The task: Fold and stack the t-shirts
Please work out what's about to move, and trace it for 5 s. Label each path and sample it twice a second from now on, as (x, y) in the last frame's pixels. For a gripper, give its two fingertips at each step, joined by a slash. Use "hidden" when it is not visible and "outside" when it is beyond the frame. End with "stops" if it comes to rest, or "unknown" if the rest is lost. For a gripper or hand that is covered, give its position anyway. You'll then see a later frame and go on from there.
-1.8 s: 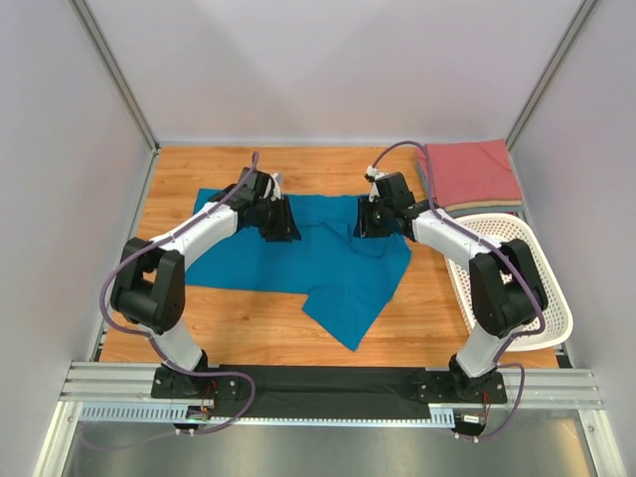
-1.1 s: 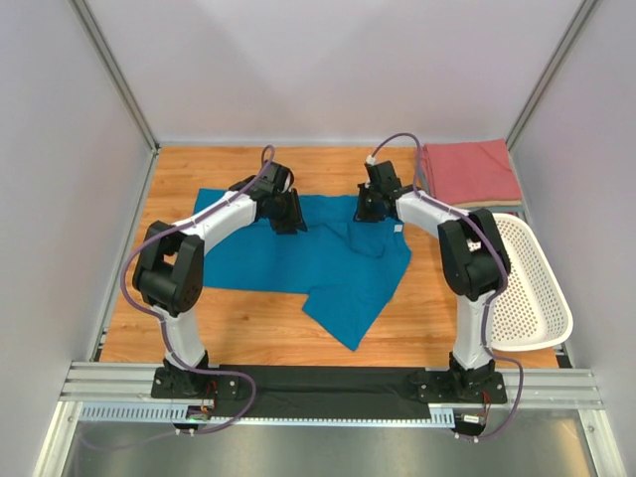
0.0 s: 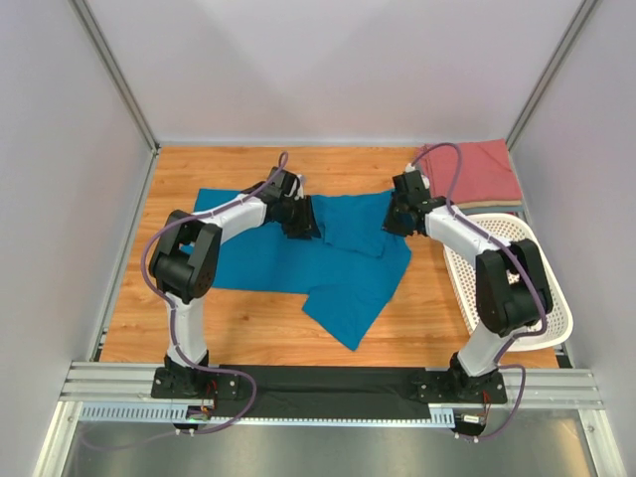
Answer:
robot's left gripper: (312, 238)/(321, 236) (319, 238)/(328, 237) (320, 240)/(328, 239) (324, 240)/(329, 239) (329, 236)/(329, 236) (323, 231)/(323, 231) (317, 240)/(317, 240) (301, 235)/(307, 234) (252, 212)/(258, 209) stops
robot's right gripper: (384, 228)/(389, 230) (384, 248)/(389, 250) (378, 249)/(383, 251) (377, 250)/(382, 253) (383, 252)/(383, 252) (377, 254)/(377, 254) (375, 258)/(376, 258) (394, 216)/(401, 221) (400, 196)/(407, 199) (393, 196)/(399, 200) (396, 201)/(397, 202)

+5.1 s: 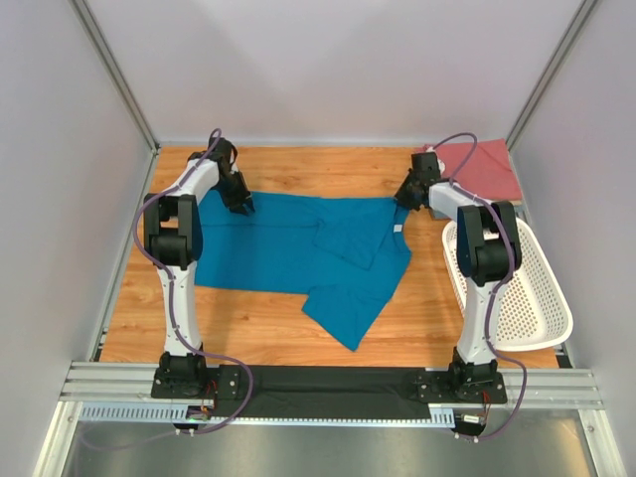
robot's left gripper: (248, 213)/(253, 210) (247, 213)/(252, 210) (247, 212)/(253, 209) (246, 212)/(252, 209) (242, 208)/(251, 204) (217, 213)/(230, 206) (186, 261)/(198, 248) (182, 266)/(194, 254) (180, 274)/(191, 263) (174, 285)/(184, 273) (175, 282)/(181, 272)
robot's right gripper: (398, 202)/(398, 202) (407, 212)/(407, 212) (410, 209)/(415, 214) (400, 197)/(400, 197) (405, 194)/(406, 195) (359, 234)/(369, 232) (342, 337)/(350, 328) (342, 348)/(347, 342) (347, 342)/(347, 342) (339, 331)/(339, 331) (336, 330)/(336, 330)

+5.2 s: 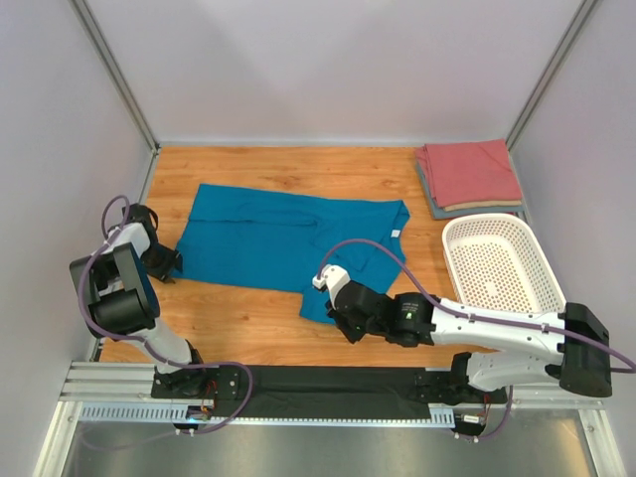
blue t-shirt: (296, 251) (296, 249) (298, 243) (299, 235) (300, 230) stops
robot's left gripper: (173, 281)/(179, 272) (173, 269)/(173, 269) (171, 254)/(171, 254) (169, 238)/(169, 238) (169, 232)/(169, 232) (175, 225)/(175, 225) (178, 218)/(178, 218) (174, 240)/(174, 240) (173, 254)/(173, 254) (176, 232)/(176, 232) (187, 227)/(187, 227)
robot's right gripper: (337, 325)/(337, 325) (345, 313)/(345, 313) (348, 278)/(348, 278) (355, 241)/(355, 241) (360, 220)/(360, 220) (360, 213)/(360, 213) (366, 201)/(366, 201) (374, 204)/(374, 204) (373, 224)/(373, 224) (369, 215)/(369, 215) (383, 202)/(383, 202)

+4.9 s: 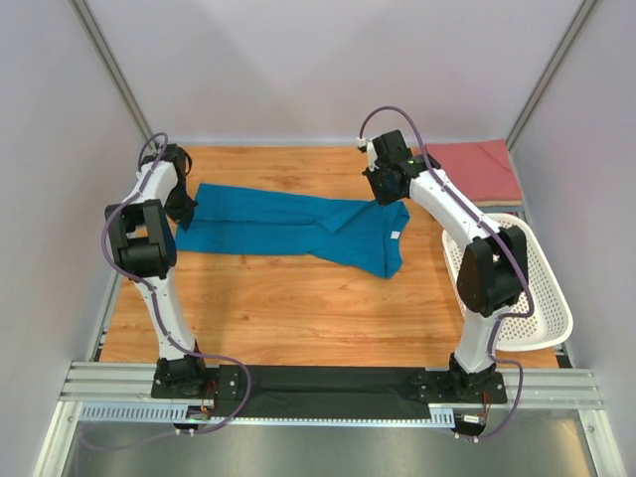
robot's left gripper: (186, 228)/(186, 228) (192, 224)/(192, 224) (186, 222)/(191, 219) (177, 242)/(184, 237) (186, 251)/(194, 244) (184, 245)/(184, 245) (181, 245)/(181, 245) (181, 246)/(181, 246) (180, 247)/(180, 247) (182, 247)/(182, 247) (185, 244)/(185, 244)
robot's right gripper: (382, 202)/(382, 202) (388, 202)/(388, 202) (381, 202)/(381, 202) (377, 205)/(377, 205) (377, 205)/(377, 205) (379, 213)/(379, 213) (370, 206)/(370, 206) (350, 205)/(350, 205) (345, 206)/(346, 205) (358, 208)/(376, 204) (380, 256)/(396, 259)

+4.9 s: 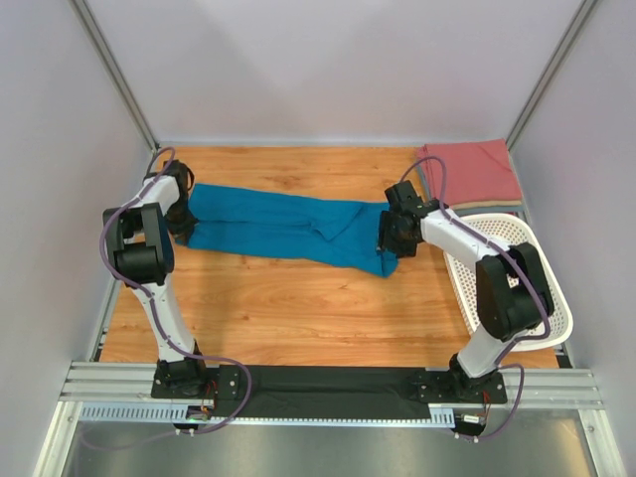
robot's left gripper: (184, 243)/(184, 243) (185, 244)/(185, 244) (183, 242)/(183, 242) (176, 244)/(176, 244) (165, 245)/(176, 242) (193, 237)/(208, 230) (211, 241)/(224, 234) (214, 240)/(226, 233) (214, 240)/(226, 233) (213, 239)/(225, 233) (254, 230)/(266, 227)
robot's right gripper: (379, 253)/(395, 256) (371, 265)/(386, 266) (381, 270)/(381, 270) (388, 281)/(388, 281) (389, 270)/(396, 271) (345, 231)/(354, 236) (329, 240)/(339, 248) (327, 241)/(336, 249) (331, 244)/(335, 247) (321, 227)/(327, 232) (350, 219)/(359, 223)

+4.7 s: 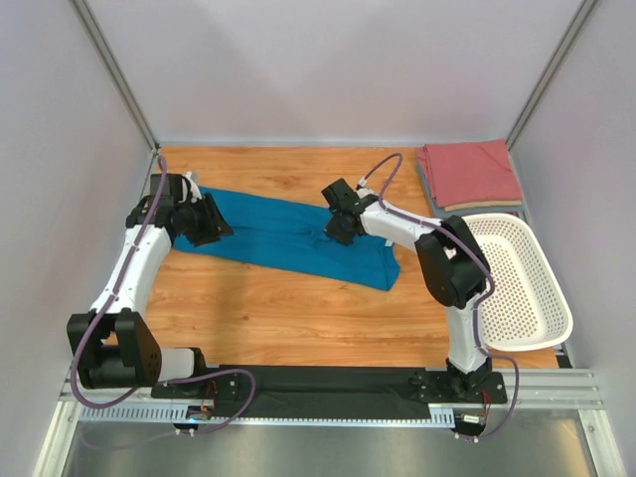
robot's left gripper: (222, 237)/(233, 232) (279, 222)/(290, 222) (307, 231)/(318, 237) (316, 227)/(327, 235) (322, 227)/(326, 230) (318, 226)/(318, 226) (315, 227)/(315, 227) (313, 226)/(313, 226) (308, 225)/(308, 225) (304, 227)/(304, 227) (298, 224)/(302, 224)
robot's right gripper: (332, 234)/(339, 239) (359, 218)/(368, 221) (365, 209)/(371, 210) (364, 216)/(369, 216) (363, 216)/(368, 217) (363, 213)/(363, 213) (356, 208)/(356, 208) (350, 194)/(350, 194) (350, 201)/(350, 201) (350, 202)/(350, 202) (344, 207)/(344, 207)

